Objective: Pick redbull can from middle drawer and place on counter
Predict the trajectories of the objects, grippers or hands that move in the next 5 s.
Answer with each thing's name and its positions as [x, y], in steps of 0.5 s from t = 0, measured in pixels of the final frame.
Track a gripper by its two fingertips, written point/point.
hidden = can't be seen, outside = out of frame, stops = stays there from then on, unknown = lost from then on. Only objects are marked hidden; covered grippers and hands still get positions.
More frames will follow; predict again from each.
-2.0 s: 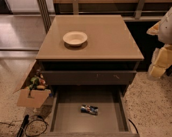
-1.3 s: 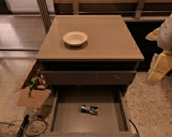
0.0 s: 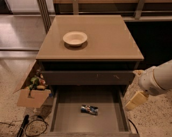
robot gripper with yellow fingers: [126, 109]/[133, 72] [121, 106]/[131, 70] [117, 108]/[128, 74] [108, 112]/[121, 82] [99, 117]/[113, 91] [97, 117]/[111, 92] [94, 117]/[109, 94] [92, 118]/[105, 96] [91, 119]/[102, 98] [90, 120]/[100, 99] [89, 119]/[98, 101]

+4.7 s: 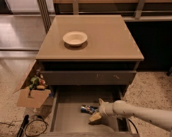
blue and silver Red Bull can: [89, 110] [89, 110] [89, 110] [89, 110] [88, 110] [88, 110] [88, 108] [89, 106] [94, 98] [97, 90] [97, 84]
robot gripper with yellow fingers: [90, 120]/[99, 99] [89, 118]/[97, 102] [89, 116]/[95, 104] [89, 114]/[94, 106] [89, 115]/[94, 106] [89, 114]/[94, 106] [90, 113]/[93, 104] [92, 112]/[94, 102] [97, 104]/[99, 93] [101, 96]/[103, 85] [100, 90]/[103, 79]

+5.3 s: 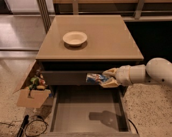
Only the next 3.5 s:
blue and silver Red Bull can: [97, 78] [98, 69] [102, 66] [101, 60] [99, 53] [99, 51] [98, 49] [98, 49]
robot gripper with yellow fingers: [100, 85]/[103, 73] [101, 75]/[104, 63] [105, 72]/[107, 60] [105, 67]/[107, 54] [103, 58]/[105, 47] [102, 56]/[104, 45] [102, 54]/[104, 44] [102, 54]/[104, 44]

